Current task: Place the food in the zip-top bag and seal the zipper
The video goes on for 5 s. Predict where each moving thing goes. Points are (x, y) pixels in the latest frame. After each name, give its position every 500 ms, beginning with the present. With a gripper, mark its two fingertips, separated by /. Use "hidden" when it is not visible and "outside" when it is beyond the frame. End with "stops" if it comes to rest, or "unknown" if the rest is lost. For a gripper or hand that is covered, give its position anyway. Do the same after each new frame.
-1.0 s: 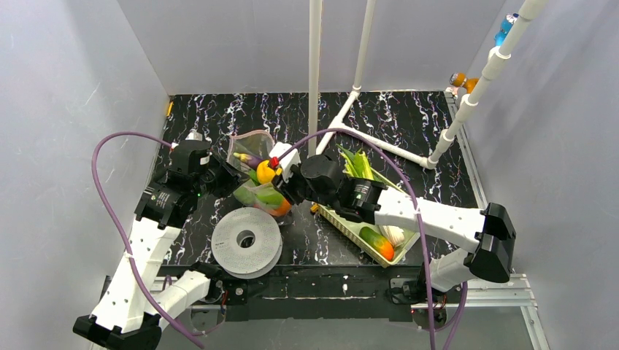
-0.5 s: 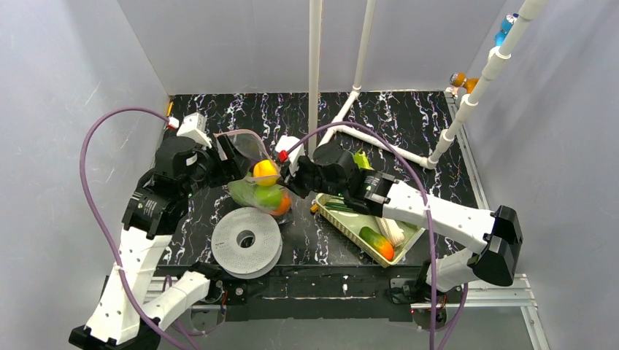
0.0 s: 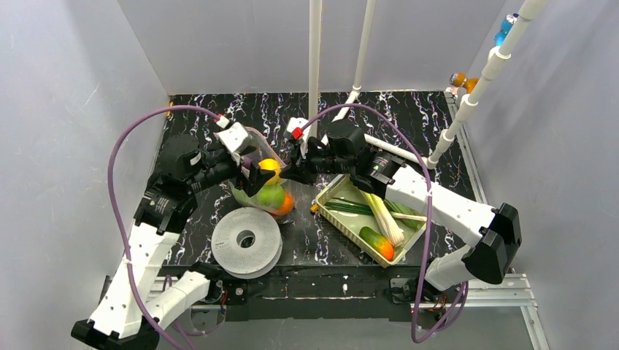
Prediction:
robot's left gripper: (257, 148)/(274, 171) (272, 166)/(272, 166) (271, 167)/(271, 167) (271, 167)/(271, 167) (271, 167)/(271, 167) (269, 160)/(276, 170) (286, 143)/(294, 163) (293, 150)/(296, 160) (292, 154)/(294, 160) (292, 157)/(293, 157) (277, 156)/(277, 156)
robot's right gripper: (279, 174)/(280, 172) (280, 175)/(281, 171) (282, 180)/(289, 164) (278, 169)/(282, 160) (279, 174)/(284, 163) (284, 166)/(284, 166) (283, 168)/(283, 168) (284, 170)/(284, 170) (284, 170)/(284, 170) (284, 168)/(284, 168) (288, 165)/(288, 165)

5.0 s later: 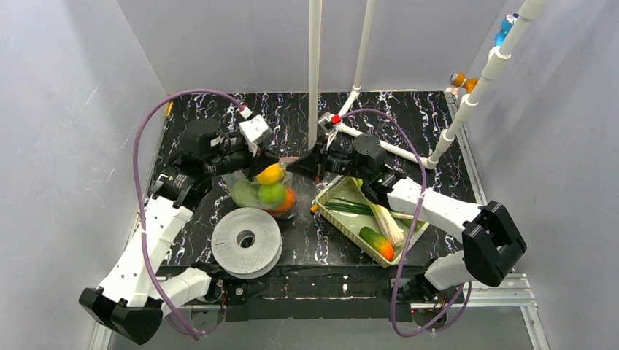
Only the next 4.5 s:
clear zip-top bag: (259, 185) (262, 181) (263, 181) (263, 180) (260, 178) (259, 177) (257, 171) (246, 158) (233, 161) (220, 164)
yellow pear: (270, 174) (265, 175) (262, 179) (259, 181) (254, 181) (252, 182) (249, 175) (235, 163) (218, 168) (201, 172)
round green fruit: (273, 192) (279, 186) (280, 185) (280, 184) (277, 183) (276, 182) (272, 175) (255, 154) (235, 150) (215, 147)
orange fruit: (283, 199) (286, 188) (286, 187) (286, 187) (285, 188) (285, 187) (281, 180) (265, 161) (251, 157) (237, 154)
green cabbage: (246, 191) (249, 192) (248, 192) (248, 191) (249, 191) (249, 191) (248, 191) (245, 188) (238, 187) (230, 185)
red fruit: hidden hidden (278, 201) (277, 201) (277, 200) (276, 200) (274, 195) (269, 181) (260, 175) (250, 169)
robot's left gripper: (276, 156)/(277, 156) (251, 156)/(251, 156) (224, 165)/(224, 166) (204, 169)/(217, 175) (212, 150)/(241, 166) (255, 143)/(274, 162) (251, 141)/(251, 141) (223, 118)/(224, 118) (194, 112)/(226, 115) (152, 108)/(194, 107)
robot's right gripper: (288, 165)/(288, 165) (297, 157)/(297, 157) (301, 157)/(301, 157) (301, 155)/(301, 155) (290, 154)/(290, 154) (290, 156)/(290, 156) (286, 157)/(298, 148) (334, 167)/(356, 154) (378, 186)/(407, 176) (414, 169)/(447, 164)

